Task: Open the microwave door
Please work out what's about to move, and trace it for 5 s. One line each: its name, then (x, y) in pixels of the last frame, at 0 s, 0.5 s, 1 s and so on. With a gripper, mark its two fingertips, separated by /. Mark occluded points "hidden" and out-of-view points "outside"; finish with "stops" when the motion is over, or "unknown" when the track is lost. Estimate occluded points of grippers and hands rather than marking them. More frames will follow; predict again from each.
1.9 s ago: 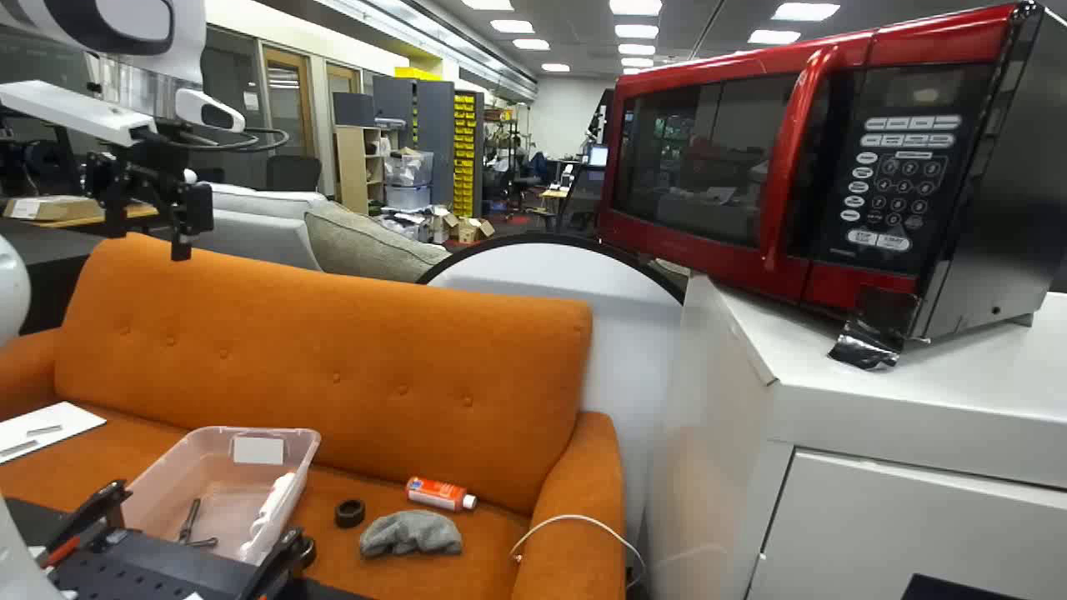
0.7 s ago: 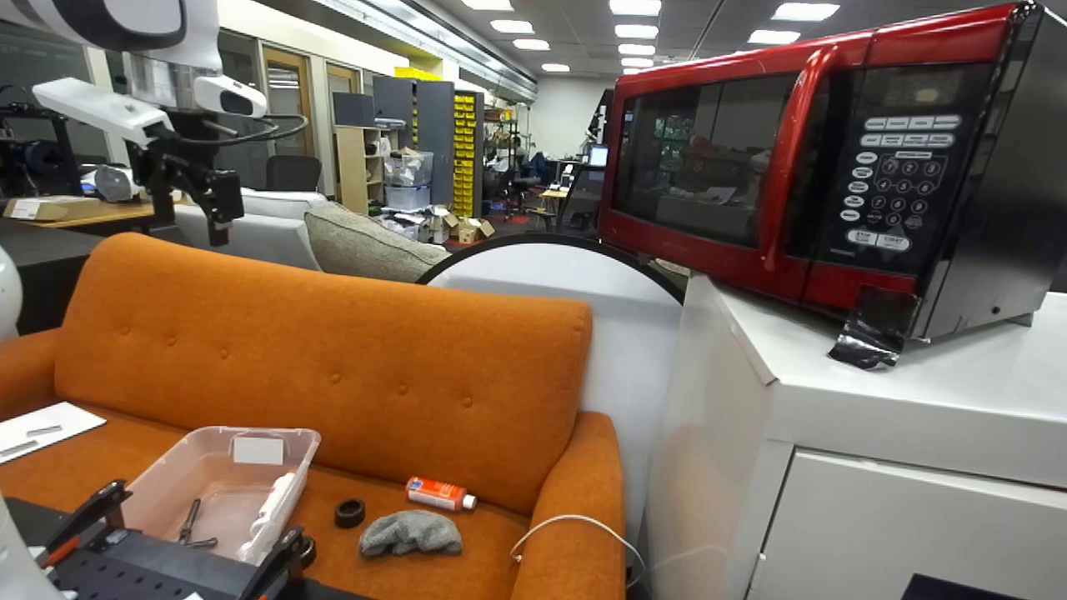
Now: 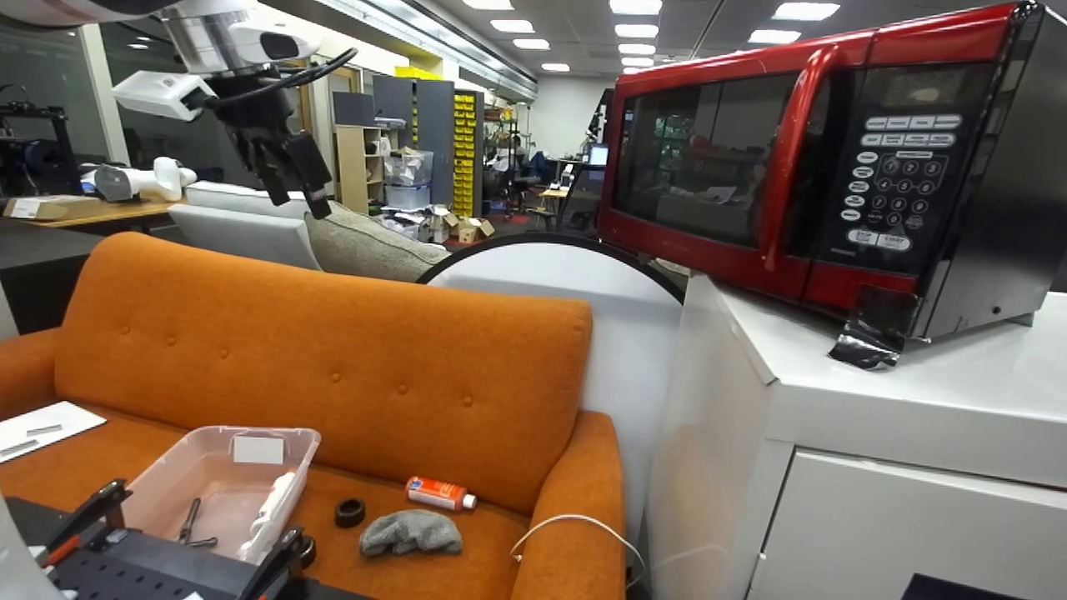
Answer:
gripper: (324, 215)/(285, 204) (323, 217)/(284, 206) (415, 182)/(382, 178) (480, 164)/(453, 162) (479, 164)/(453, 162) (548, 129)/(520, 135) (629, 107)/(603, 119) (628, 106)/(603, 117) (633, 160)/(608, 160) (719, 190)/(676, 184) (730, 189)/(685, 183)

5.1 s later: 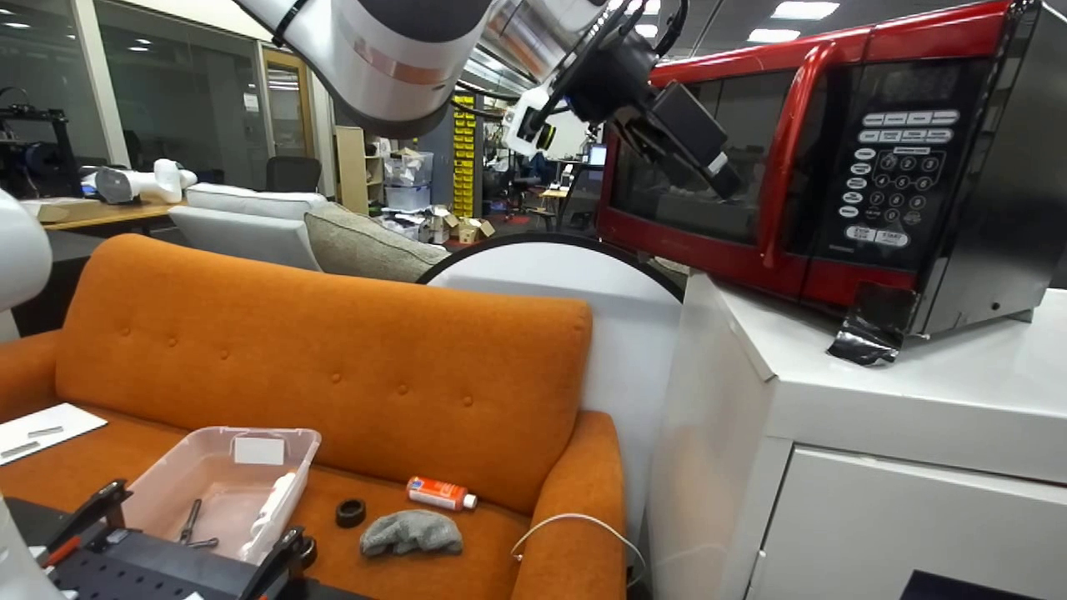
gripper: (730, 189)/(685, 183) (724, 208)/(677, 197) (779, 161)/(718, 153) (775, 165)/(716, 157) (772, 166)/(713, 157) (762, 153)/(697, 146) (836, 98)/(740, 105) (835, 100)/(739, 107) (804, 123)/(716, 125) (782, 153)/(701, 150) (773, 179)/(694, 172)

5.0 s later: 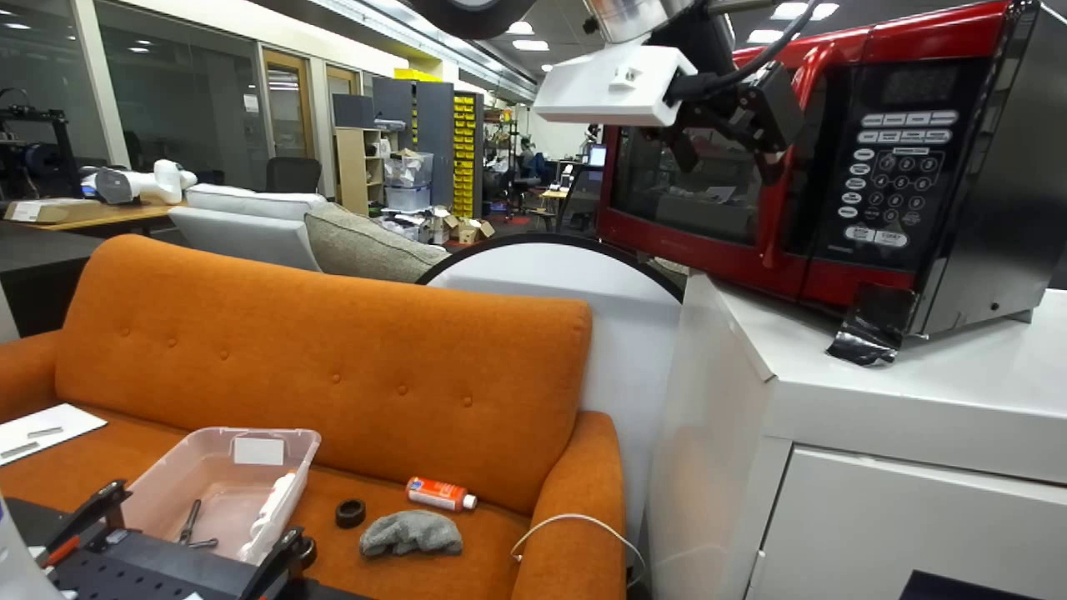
gripper: (773, 179)/(694, 172) (786, 187)/(706, 179) (805, 189)/(725, 182) (814, 192)/(734, 182) (810, 190)/(734, 178) (812, 183)/(735, 172) (802, 197)/(762, 189) (803, 198)/(776, 194) (801, 198)/(774, 195) (798, 197)/(771, 194) (784, 195)/(757, 192)

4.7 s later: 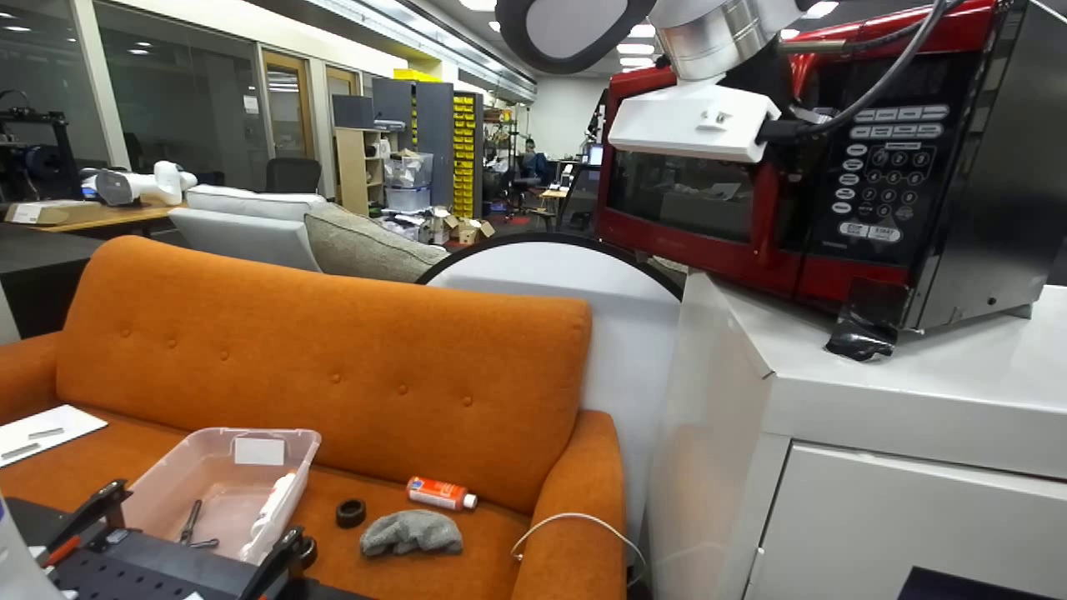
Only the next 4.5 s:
red microwave door: (717, 165) (706, 165) (699, 167) (679, 163) (660, 160) (628, 155) (595, 150) (578, 147) stops
gripper: (793, 196)/(766, 193) (773, 194)/(747, 191) (760, 193)/(734, 190) (741, 191)/(716, 188) (673, 183)/(649, 179) (625, 167)/(601, 163) (575, 156)/(550, 153) (526, 144)/(500, 140) (486, 144)/(458, 139) (424, 129)/(403, 124)

